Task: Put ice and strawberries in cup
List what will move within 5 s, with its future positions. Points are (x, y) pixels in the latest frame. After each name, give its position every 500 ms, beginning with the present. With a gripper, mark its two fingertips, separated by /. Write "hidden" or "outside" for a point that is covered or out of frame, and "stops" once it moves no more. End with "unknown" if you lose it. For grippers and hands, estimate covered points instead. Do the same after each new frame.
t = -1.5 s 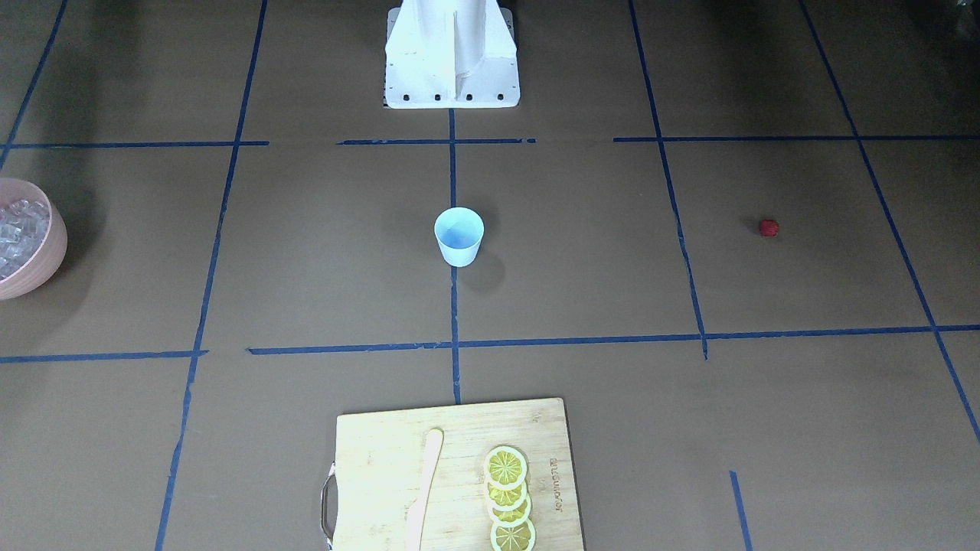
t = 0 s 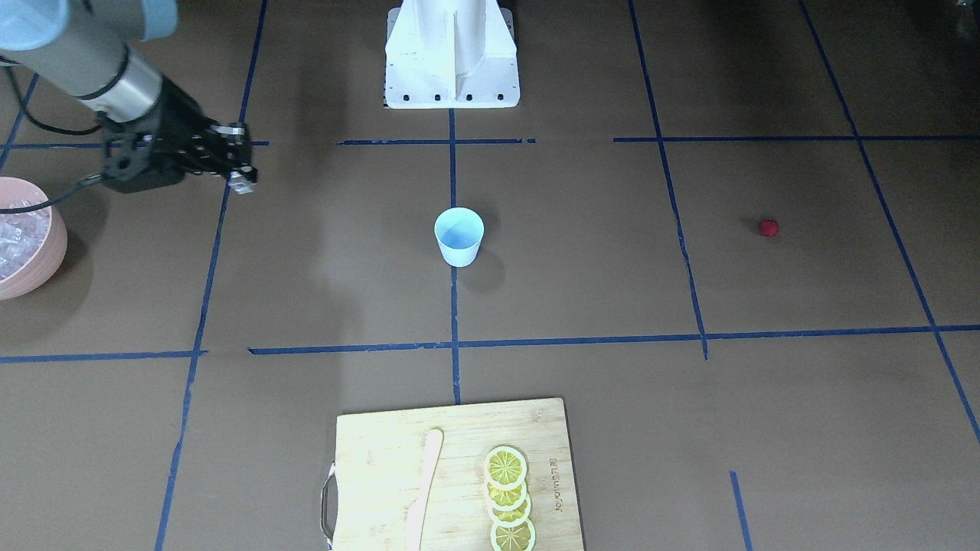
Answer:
clear ice cube: (242, 182) (402, 204) (438, 224) (453, 239) hidden hidden hidden hidden hidden hidden hidden
left gripper: (253, 179)/(233, 179) (411, 203)/(394, 201) (448, 211)/(424, 210) (446, 213)/(415, 213) (360, 201)/(325, 201) (274, 189)/(235, 189) (175, 188)/(136, 187) (60, 202)/(25, 198) (29, 213)/(1, 209) (22, 224)/(0, 219) (17, 231)/(0, 227)

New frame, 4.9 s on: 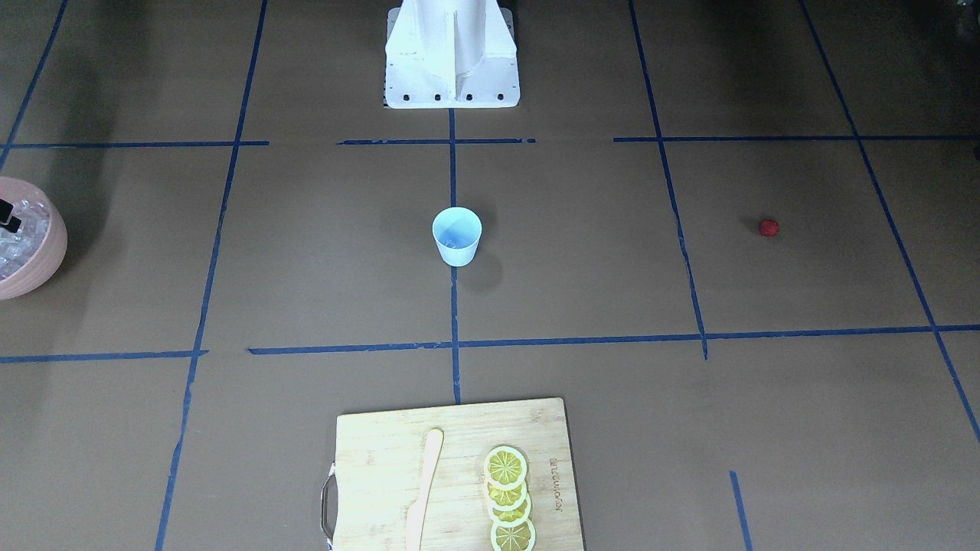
clear ice cube: (9, 234) (9, 234) (9, 234) (9, 234) (9, 235) (8, 237) (8, 228) (44, 202) (123, 179) (266, 197) (410, 215)
left gripper: (17, 231)/(0, 227) (18, 232)/(0, 228) (19, 234)/(0, 230) (20, 234)/(0, 231) (20, 235)/(0, 232) (19, 235)/(0, 234) (18, 227)/(0, 224) (56, 200)/(36, 196) (136, 176)/(114, 172) (278, 195)/(259, 190) (420, 215)/(404, 208)

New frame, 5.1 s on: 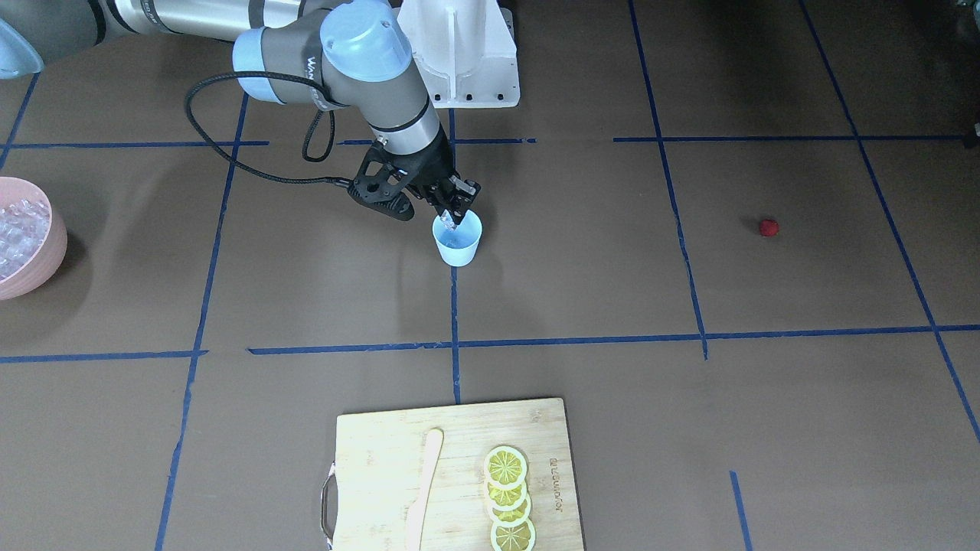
left gripper: (458, 220)/(443, 213) (434, 222)/(408, 210) (410, 223)/(374, 208) (309, 211)/(265, 198) (202, 196)/(155, 188) outside outside outside (5, 231)/(0, 225) outside outside

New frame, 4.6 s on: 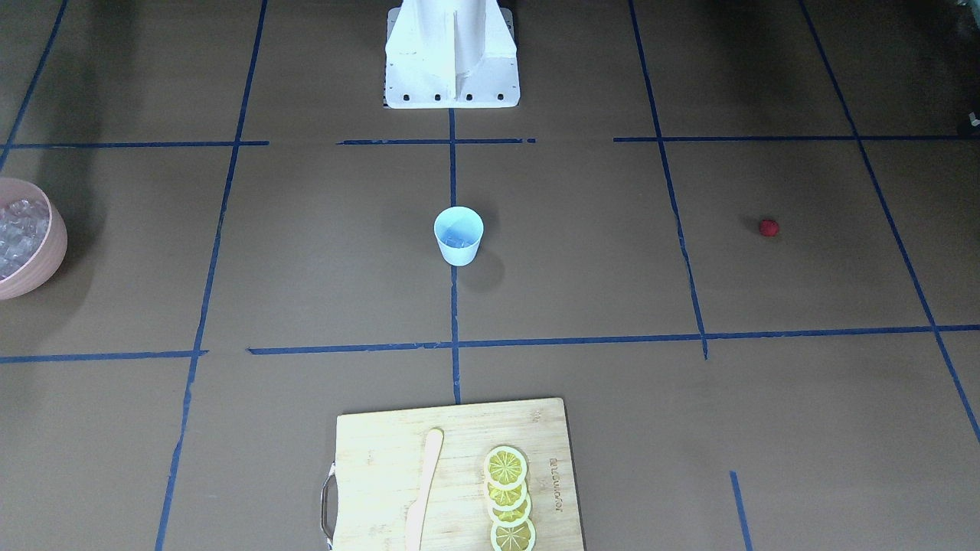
clear ice cube: hidden hidden hidden hidden (121, 167) (229, 180) (421, 204) (456, 226) (463, 238) stops
left gripper: outside outside outside outside (133, 162)/(110, 161) (240, 177)/(219, 174) (430, 204)/(414, 197) (464, 215)/(442, 206) (423, 209)/(392, 200) (326, 191)/(287, 181) (230, 172)/(182, 163)

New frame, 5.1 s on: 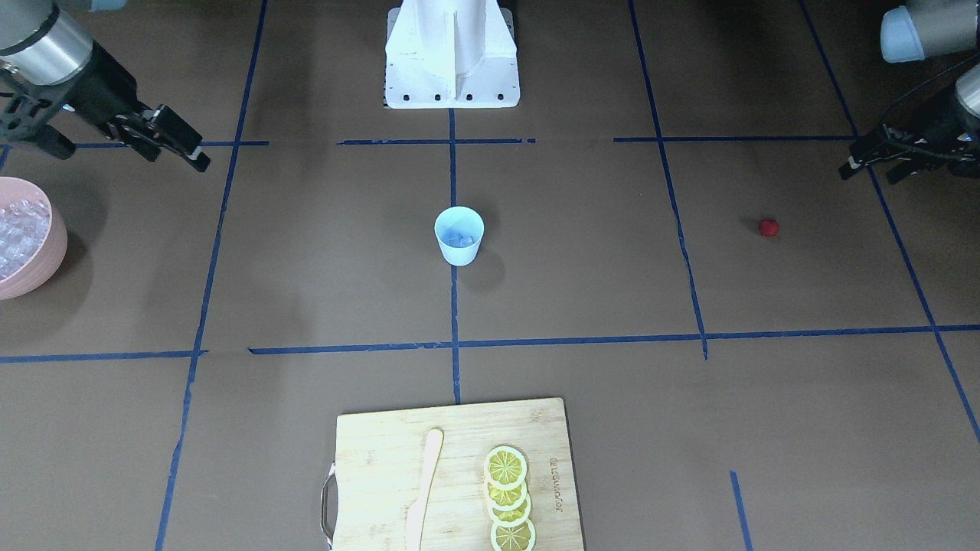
red strawberry: (769, 227) (769, 227) (769, 227) (769, 227) (765, 225) (755, 223) (672, 206) (580, 203) (500, 212) (452, 222) (453, 233)
left gripper: (204, 167)/(153, 158) (182, 159)/(130, 151) (161, 151)/(108, 144) (150, 147)/(96, 141) (151, 147)/(97, 140) (153, 146)/(99, 140) (140, 139)/(87, 133) (129, 134)/(75, 128) (121, 131)/(68, 125) (114, 128)/(61, 122) (107, 127)/(54, 121)
right gripper: (844, 175)/(891, 181) (807, 199)/(849, 199) (770, 224)/(807, 217) (750, 235)/(783, 227) (747, 232)/(777, 224) (741, 225)/(766, 218) (659, 205)/(683, 200) (568, 201)/(592, 197) (488, 210)/(512, 207) (444, 213)/(471, 211) (455, 206)/(490, 206)

